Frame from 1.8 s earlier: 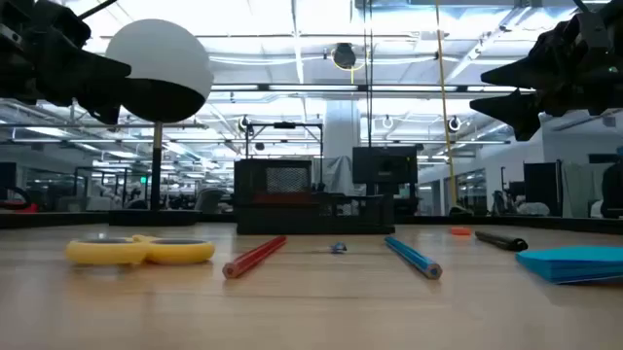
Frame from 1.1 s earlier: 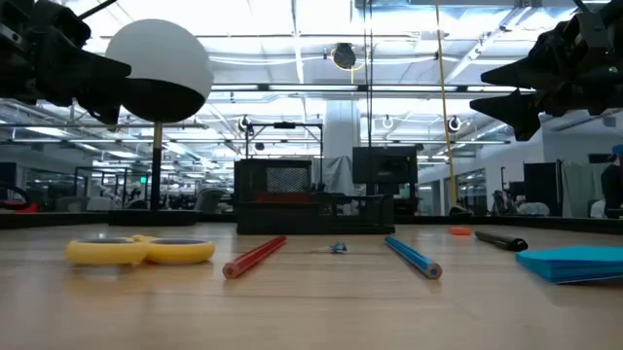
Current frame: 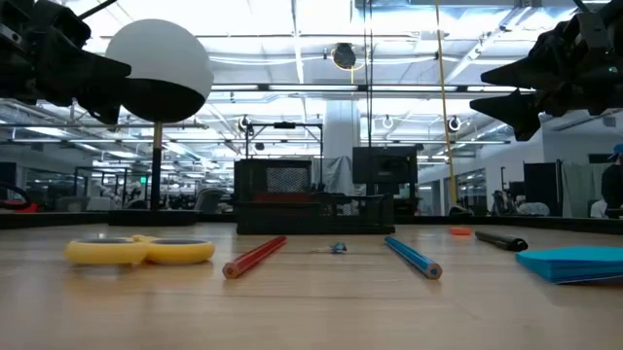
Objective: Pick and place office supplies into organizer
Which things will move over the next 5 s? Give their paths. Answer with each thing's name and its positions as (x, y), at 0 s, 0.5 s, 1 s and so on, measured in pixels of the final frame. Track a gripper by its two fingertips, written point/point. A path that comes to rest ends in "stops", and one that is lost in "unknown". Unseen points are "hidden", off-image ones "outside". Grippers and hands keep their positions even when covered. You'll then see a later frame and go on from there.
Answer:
robot's left gripper: (146, 87)/(129, 73) (146, 87)/(129, 73) (146, 87)/(129, 73) (146, 87)/(129, 73) (146, 87)/(129, 73) (146, 87)/(129, 73) (146, 87)/(129, 73) (146, 85)/(129, 71) (149, 80)/(134, 64) (156, 85)/(146, 70) (159, 74)/(154, 59)
robot's right gripper: (479, 94)/(471, 117) (479, 94)/(471, 117) (479, 94)/(471, 117) (479, 94)/(471, 117) (479, 94)/(471, 117) (479, 94)/(471, 117) (479, 94)/(471, 117) (479, 93)/(471, 117) (478, 71)/(469, 98) stops

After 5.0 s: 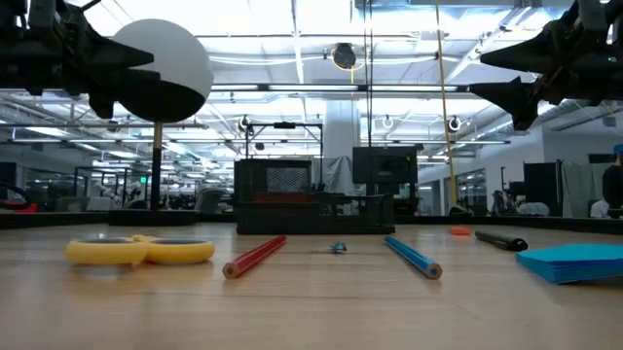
robot's right gripper: (476, 73)/(468, 99) (477, 62)/(467, 85) (459, 40)/(449, 56) (445, 39)/(426, 51) (459, 95)/(430, 102) (474, 132)/(434, 135) (492, 160)/(442, 156) (505, 179)/(451, 172) (512, 202)/(461, 198) (525, 227)/(471, 226) (531, 241)/(478, 242)

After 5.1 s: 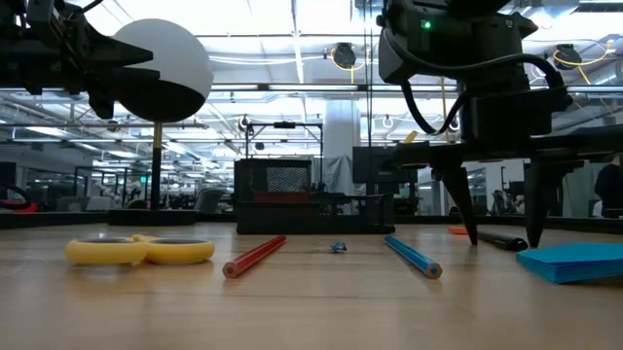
black pen: (499, 240) (503, 241) (504, 241) (497, 232) (484, 217) (439, 180) (374, 133) (295, 93) (288, 98) (281, 103) (285, 111)
robot's right gripper: (531, 242)/(478, 242) (518, 243)/(496, 243) (514, 243)/(506, 243) (510, 238)/(504, 238) (483, 207)/(476, 207) (439, 172)/(432, 173) (365, 122)/(360, 123) (271, 59)/(269, 61) (248, 42)/(247, 44) (268, 72)/(268, 73) (293, 98)/(293, 99)

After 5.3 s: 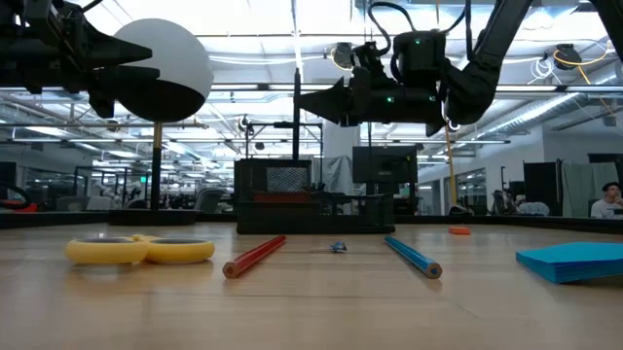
black pen: (297, 118) (297, 122) (298, 129) (297, 137) (286, 167) (274, 193) stops
robot's right gripper: (300, 100)/(301, 101) (300, 104)/(301, 105) (300, 111)/(302, 114) (299, 110)/(302, 116) (298, 122)/(305, 127) (297, 122)/(303, 127) (301, 91)/(304, 97) (333, 46)/(330, 54) (356, 15)/(341, 26) (368, 26)/(347, 33) (378, 86)/(342, 86)

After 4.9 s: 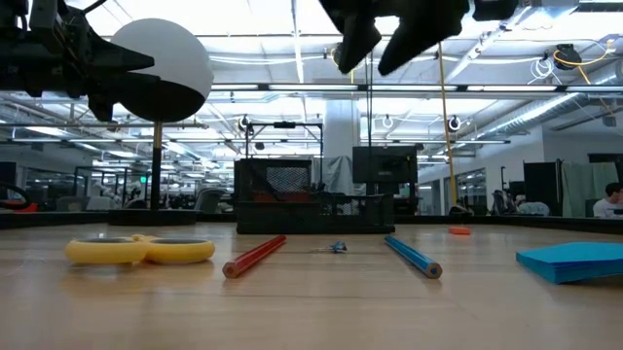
blue pencil: (412, 257) (412, 257) (412, 257) (412, 257) (412, 257) (418, 257) (429, 259) (409, 257) (403, 257) (404, 257) (412, 257)
robot's right gripper: (369, 65)/(337, 68) (403, 133)/(357, 129) (398, 153)/(349, 146) (418, 210)/(363, 206) (437, 238)/(379, 238) (428, 239)/(415, 240) (413, 237)/(412, 237) (401, 224)/(400, 224) (401, 226)/(369, 225) (421, 242)/(390, 243) (424, 244)/(422, 244)

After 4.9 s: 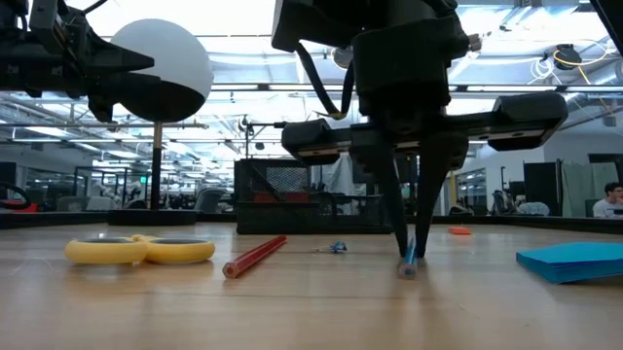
blue pencil: (411, 257) (417, 258) (405, 256) (379, 252) (367, 250) (367, 250) (366, 250) (368, 250) (371, 250) (367, 250) (363, 250)
robot's right gripper: (425, 244)/(420, 245) (419, 245)/(417, 245) (398, 229)/(398, 229) (380, 223)/(380, 223) (383, 222)/(356, 221) (372, 218)/(345, 218) (377, 250)/(355, 250) (385, 253)/(381, 253) (382, 234)/(381, 234) (369, 214)/(368, 214) (375, 214)/(358, 214)

